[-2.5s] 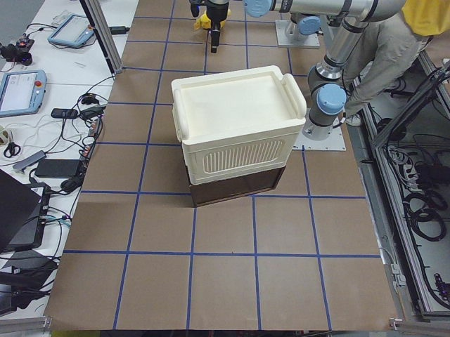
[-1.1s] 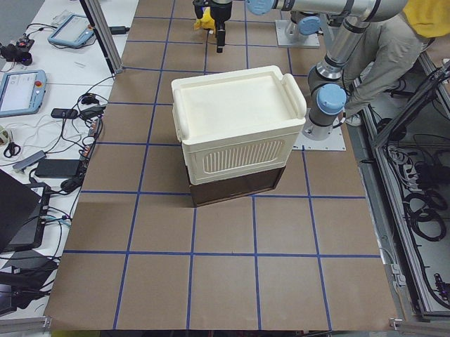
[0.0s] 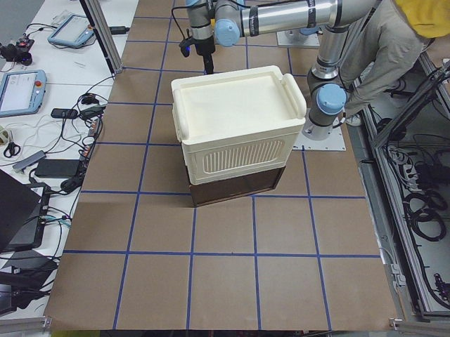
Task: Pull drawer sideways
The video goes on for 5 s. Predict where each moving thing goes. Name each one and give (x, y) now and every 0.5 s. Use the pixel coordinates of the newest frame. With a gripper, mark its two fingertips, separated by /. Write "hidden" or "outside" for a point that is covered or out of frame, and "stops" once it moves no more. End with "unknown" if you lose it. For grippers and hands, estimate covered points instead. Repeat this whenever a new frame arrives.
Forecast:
robot gripper: (210, 77)/(210, 70) (206, 96)/(204, 90) (207, 104)/(206, 99) (209, 112)/(208, 106) (210, 118)/(210, 112) (211, 117)/(211, 112) stops

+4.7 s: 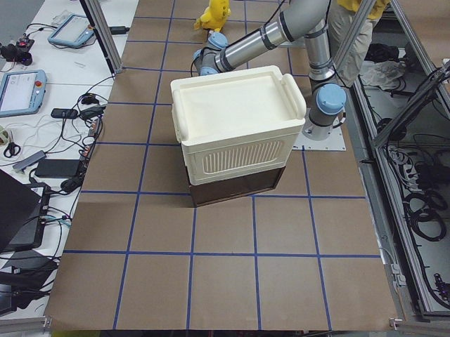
robot gripper: (212, 117)/(212, 111) (213, 114)/(213, 108) (214, 111)/(214, 105) (215, 108)/(215, 102) (215, 104)/(215, 99) (216, 101)/(216, 95) (217, 98)/(217, 92) (218, 96)/(218, 90) (219, 82)/(219, 76) (220, 64)/(218, 58) (218, 56)/(217, 50)

